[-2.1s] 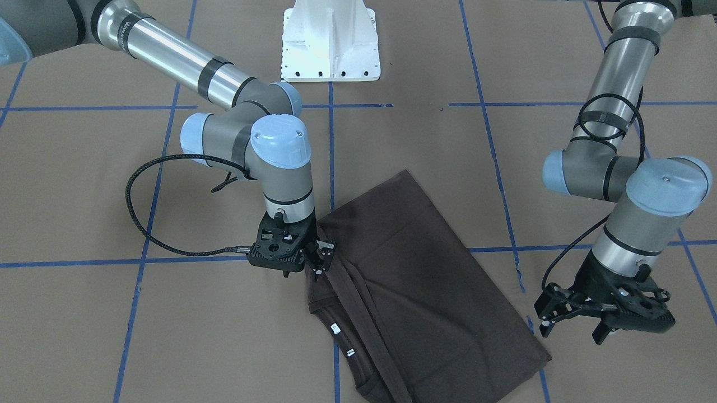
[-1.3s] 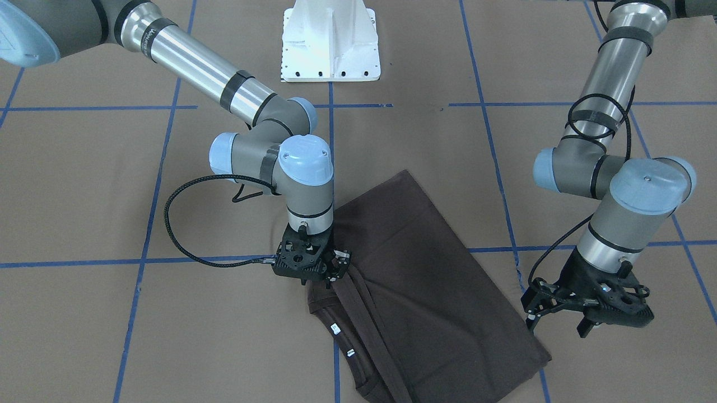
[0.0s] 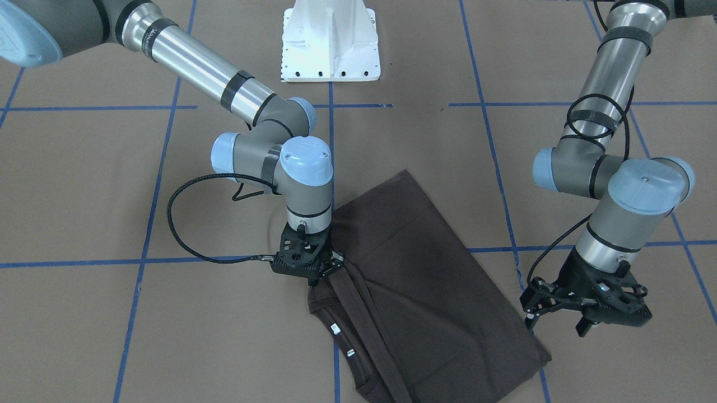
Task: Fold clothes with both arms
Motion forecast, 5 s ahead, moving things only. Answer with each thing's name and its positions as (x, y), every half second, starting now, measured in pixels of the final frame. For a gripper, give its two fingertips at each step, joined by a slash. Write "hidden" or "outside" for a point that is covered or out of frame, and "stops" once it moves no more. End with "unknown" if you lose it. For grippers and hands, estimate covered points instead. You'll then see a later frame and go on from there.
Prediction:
dark brown shirt: (422, 299) (410, 292) (365, 263) (345, 249) (338, 242) (330, 236) (329, 235) (329, 235) (329, 235) (328, 235) (322, 231)
robot's left gripper: (576, 334)/(528, 326) (571, 332)/(524, 324) (564, 330)/(517, 321) (556, 327)/(509, 318) (553, 326)/(506, 317) (551, 326)/(505, 316) (551, 325)/(505, 316) stops
robot's right gripper: (317, 284)/(310, 283) (309, 266)/(308, 266) (287, 206)/(286, 206) (262, 173)/(261, 173) (274, 160)/(252, 162) (298, 138)/(261, 146) (295, 135)/(275, 141) (294, 132)/(280, 138) (292, 131)/(282, 135) (285, 135)/(284, 135) (246, 136)/(246, 136)

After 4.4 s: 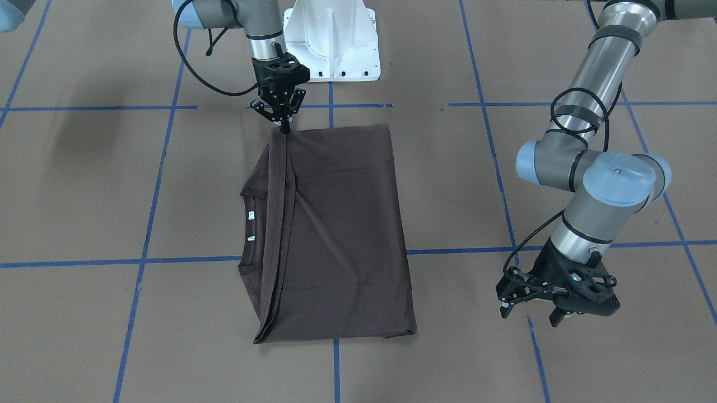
dark brown shirt: (329, 235) (323, 232) (316, 228) stops
robot's left gripper: (548, 323)/(502, 314) (547, 322)/(501, 313) (546, 322)/(500, 313) (530, 313)/(485, 303) (457, 225)/(421, 215) (408, 143)/(378, 138) (376, 125)/(359, 126) (374, 127)/(357, 128) (371, 126)/(357, 127) (366, 123)/(356, 123) (364, 121)/(357, 122)
robot's right gripper: (286, 134)/(286, 134) (252, 136)/(252, 136) (240, 133)/(238, 133) (262, 123)/(237, 129) (260, 122)/(223, 132) (257, 126)/(220, 135) stops

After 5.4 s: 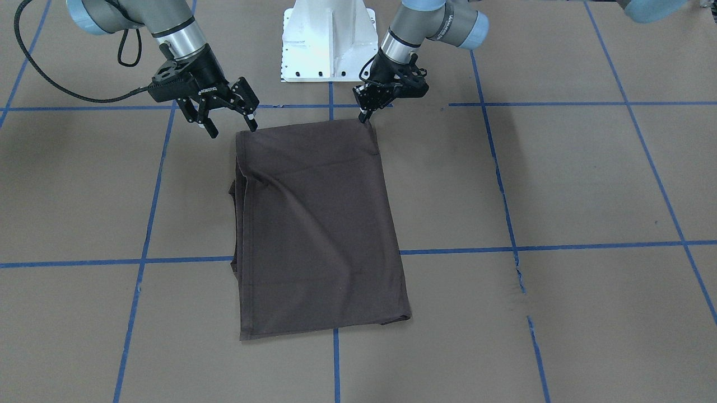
dark brown shirt: (316, 228) (319, 226) (322, 223) (323, 223) (323, 223) (323, 223) (323, 223) (323, 221) (325, 217) (326, 208) (330, 169)
robot's left gripper: (363, 122)/(362, 122) (373, 117)/(372, 117) (373, 115)/(372, 115) (372, 114)/(371, 114) (372, 114)/(371, 114) (371, 114)/(371, 114) (371, 114)/(370, 114) (371, 113)/(370, 113) (370, 113)/(369, 113) (368, 96)/(367, 96) (373, 46)/(372, 46)
robot's right gripper: (255, 131)/(219, 137) (269, 122)/(241, 121) (285, 119)/(264, 110) (283, 135)/(264, 125) (283, 136)/(263, 126) (285, 138)/(265, 128) (286, 137)/(267, 127) (281, 136)/(273, 131) (279, 137)/(278, 137) (285, 121)/(284, 121) (279, 70)/(279, 69)

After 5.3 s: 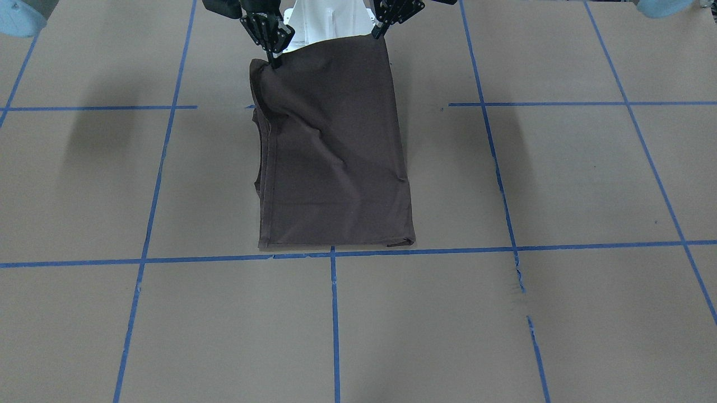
dark brown shirt: (332, 147) (333, 171) (334, 190) (334, 198) (334, 199) (334, 201) (334, 201) (333, 203) (325, 210) (317, 218) (311, 224)
robot's left gripper: (377, 44)/(376, 44) (385, 101)/(384, 101) (397, 162)/(396, 162) (399, 205)/(398, 205) (401, 218)/(400, 219) (416, 215)/(392, 215) (443, 212)/(403, 208) (444, 212)/(404, 207) (444, 210)/(404, 205) (434, 214)/(394, 212) (407, 232)/(369, 233)
robot's right gripper: (276, 74)/(275, 74) (280, 114)/(279, 113) (289, 165)/(288, 165) (297, 207)/(296, 206) (294, 215)/(293, 215) (306, 220)/(285, 211) (331, 202)/(293, 196) (313, 220)/(273, 217) (275, 257)/(233, 251) (264, 268)/(218, 263) (258, 263)/(211, 259)

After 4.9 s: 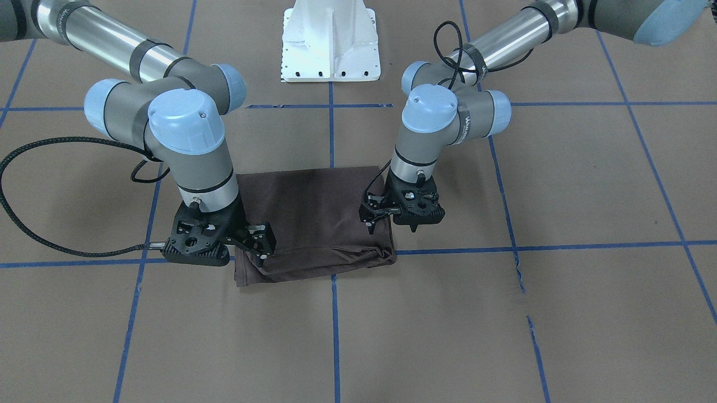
robot's left gripper: (411, 229)/(372, 230) (402, 239)/(364, 242) (418, 258)/(379, 262) (466, 278)/(425, 280) (518, 274)/(472, 268) (627, 219)/(574, 207) outside/(697, 163) outside outside outside outside
robot's right gripper: (260, 264)/(213, 260) (256, 262)/(208, 258) (254, 262)/(207, 258) (248, 262)/(202, 258) (199, 254)/(150, 254) (60, 215)/(3, 221) outside outside outside outside outside

